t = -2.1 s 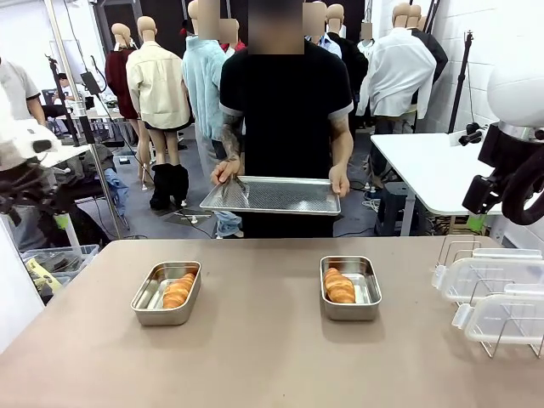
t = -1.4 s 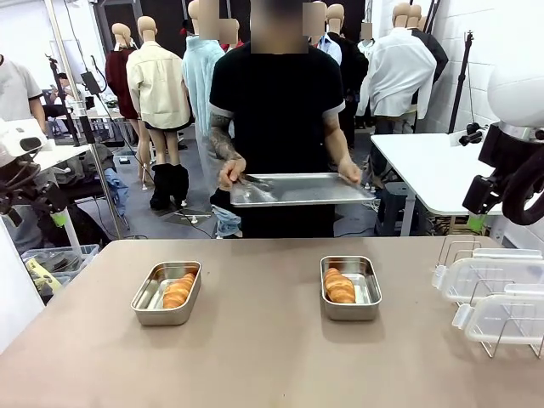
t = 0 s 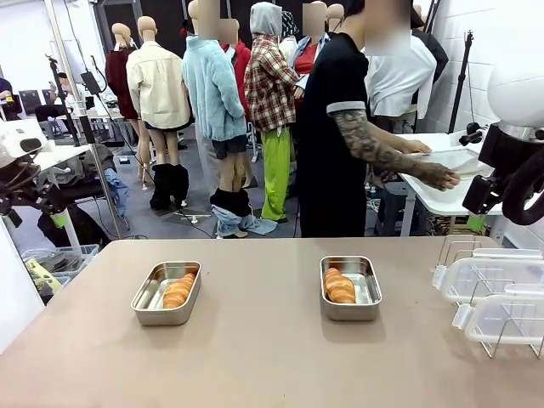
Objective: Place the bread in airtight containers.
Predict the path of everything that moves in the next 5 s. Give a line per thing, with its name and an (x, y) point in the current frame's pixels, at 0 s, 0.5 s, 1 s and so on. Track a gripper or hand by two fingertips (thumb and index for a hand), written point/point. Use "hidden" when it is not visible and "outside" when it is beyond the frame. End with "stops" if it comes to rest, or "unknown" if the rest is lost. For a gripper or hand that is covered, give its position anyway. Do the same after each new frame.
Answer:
metal tray: (446, 164) (472, 176) stops
metal tongs: (456, 172) (481, 183) stops
hand on the left: (456, 174)/(459, 181) (473, 183)/(477, 192) (473, 184)/(478, 193) (396, 203)/(396, 213) (269, 234)/(262, 246) (239, 235)/(235, 247) (234, 236)/(231, 247) (235, 236)/(232, 248) (243, 236)/(239, 248) (250, 236)/(245, 248) (252, 236)/(248, 248)
hand on the right: (426, 150)/(431, 153) (437, 158)/(445, 160) (439, 162)/(448, 162) (411, 188)/(420, 190) (365, 229)/(372, 235) (344, 235)/(350, 240) (338, 235)/(344, 242) (335, 235)/(340, 243) (338, 237)/(344, 245) (344, 237)/(348, 246) (347, 237)/(351, 246)
robot's right gripper: (512, 216)/(473, 228) (512, 216)/(473, 228) (512, 216)/(473, 228) (512, 216)/(473, 228) (512, 216)/(473, 228) (512, 216)/(473, 228) (512, 216)/(473, 228) (514, 216)/(475, 229) outside outside (523, 263)/(542, 294)

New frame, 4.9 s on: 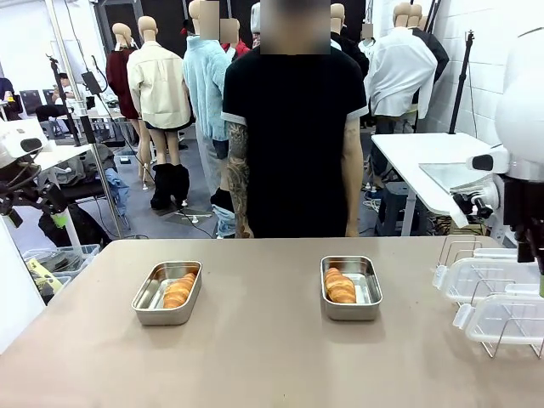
clear plastic lid: (514, 318) (514, 318) (514, 318) (514, 317) (513, 317) (513, 314) (513, 311) (515, 303) (523, 288) (539, 258) (511, 212)
robot's right gripper: (528, 264)/outside (509, 267)/(525, 297) (505, 274)/(521, 301) (496, 281)/(511, 308) (491, 286)/(502, 314) (493, 298)/(499, 316) (497, 304)/(498, 307) (496, 304)/(497, 306) (505, 283)/(506, 285) (529, 246)/(531, 248) (491, 186)/(492, 187)

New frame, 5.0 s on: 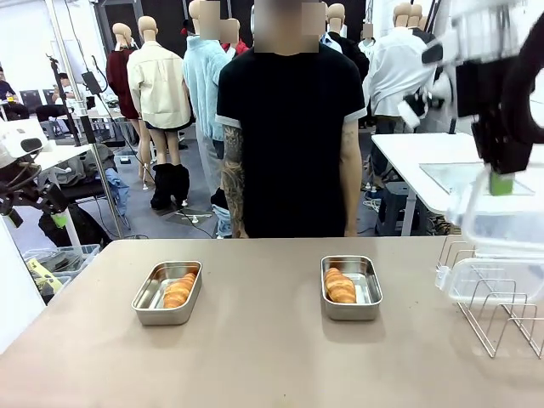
clear plastic lid: (511, 212) (459, 159) (418, 115) (413, 112) (400, 116) (389, 120) (389, 122) (383, 125) (346, 153) (310, 175) (298, 185)
hand on the left: (247, 236)/(243, 248) (270, 218)/(266, 227) (300, 192)/(297, 200) (341, 156)/(343, 165) (356, 148)/(361, 156) (367, 142)/(375, 149) (367, 144)/(374, 152) (364, 149)/(371, 156) (325, 160)/(331, 175) (289, 175)/(288, 190) (277, 184)/(272, 198)
hand on the right: (345, 237)/(349, 246) (355, 216)/(361, 225) (368, 187)/(376, 196) (381, 145)/(392, 151) (372, 132)/(388, 131) (364, 121)/(384, 115) (364, 123)/(383, 118) (362, 127)/(380, 122) (351, 144)/(361, 151) (328, 165)/(334, 177) (319, 177)/(324, 189)
robot's right gripper: (491, 186)/(492, 187) (420, 73)/(419, 73) (403, 93)/(402, 92) (407, 86)/(406, 86) (395, 98)/(393, 97) (384, 95)/(382, 95) (384, 97)/(382, 97) (402, 106)/(386, 106) (457, 139)/(446, 146) (505, 181)/(528, 192) (521, 204)/outside

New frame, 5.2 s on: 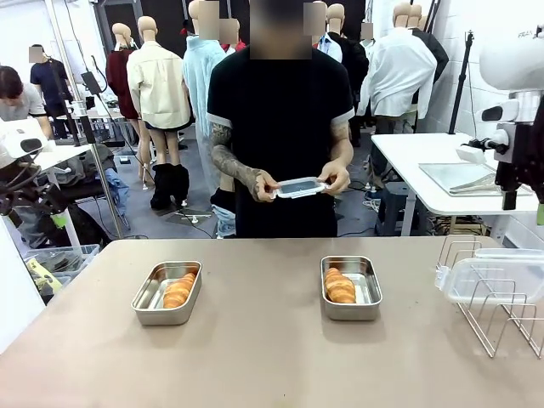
clear plastic lid: (300, 187) (311, 196) (329, 230) (347, 269) (352, 278) stops
hand on the left: (279, 186)/(273, 200) (289, 194)/(281, 207) (306, 225)/(293, 236) (324, 261)/(306, 272) (329, 271)/(310, 285) (330, 272)/(311, 287) (329, 273)/(316, 291) (340, 259)/(316, 282) (347, 263)/(338, 274) (319, 241)/(314, 250) (267, 229)/(263, 240)
hand on the right: (320, 178)/(326, 190) (330, 187)/(341, 200) (347, 222)/(363, 233) (366, 264)/(387, 272) (372, 273)/(394, 286) (371, 273)/(392, 287) (374, 276)/(388, 292) (372, 278)/(398, 293) (350, 294)/(362, 312) (355, 257)/(371, 275) (353, 230)/(366, 243)

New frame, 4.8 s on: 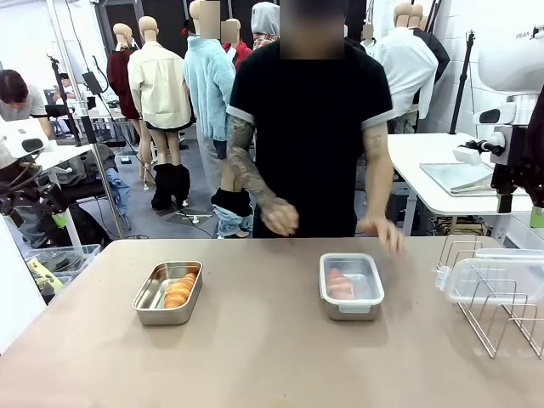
clear plastic lid: (497, 279) (497, 279) (497, 279) (497, 279) (497, 279) (497, 279) (497, 279) (496, 275) (493, 270) stops
hand on the left: (297, 223)/(292, 233) (237, 235)/(233, 247) (233, 236)/(229, 247) (238, 236)/(233, 248) (243, 236)/(238, 248) (246, 236)/(241, 248) (249, 236)/(244, 248) stops
hand on the right: (363, 225)/(384, 243) (341, 235)/(347, 243) (337, 236)/(342, 244) (338, 236)/(343, 245) (339, 237)/(344, 246) (343, 237)/(347, 246) (346, 237)/(351, 246) stops
robot's right gripper: (504, 215)/(534, 228) (504, 215)/(534, 228) (504, 215)/(534, 228) (504, 215)/(534, 228) (502, 216)/(532, 229) (487, 238)/(512, 255) (480, 247)/(504, 265) (471, 250)/(488, 268) (471, 251)/(482, 264) (473, 259)/(476, 262) (475, 263)/(476, 264)

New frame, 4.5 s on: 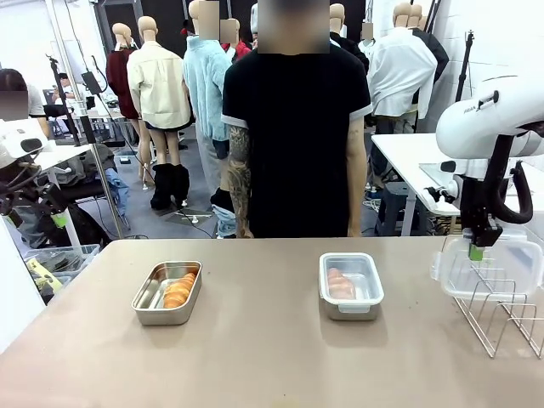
clear plastic lid: (491, 268) (491, 268) (491, 269) (491, 267) (470, 226) (408, 145) (395, 127) (395, 130) (394, 134) (394, 134) (385, 138)
hand on the left: (252, 236)/(247, 248) (252, 236)/(247, 248) (252, 236)/(247, 248) (252, 236)/(246, 248) (251, 236)/(246, 248) (251, 236)/(246, 248) (292, 193)/(294, 201) (344, 163)/(349, 175) (376, 153)/(381, 173) (376, 152)/(381, 173) (368, 156)/(372, 176)
hand on the right: (348, 237)/(353, 246) (348, 237)/(353, 246) (348, 237)/(353, 246) (348, 237)/(353, 246) (348, 237)/(352, 246) (348, 237)/(352, 246) (372, 190)/(381, 197) (374, 136)/(385, 136) (363, 107)/(374, 99) (364, 107)/(373, 99) (357, 112)/(368, 101)
robot's right gripper: (473, 259)/(476, 262) (475, 263)/(476, 264) (474, 262)/(476, 263) (474, 261)/(476, 262) (457, 212)/(458, 213) (395, 124)/(394, 124) (393, 107)/(392, 107) (391, 121)/(389, 120) (391, 120)/(390, 119) (391, 119)/(390, 119) (406, 131)/(399, 130)

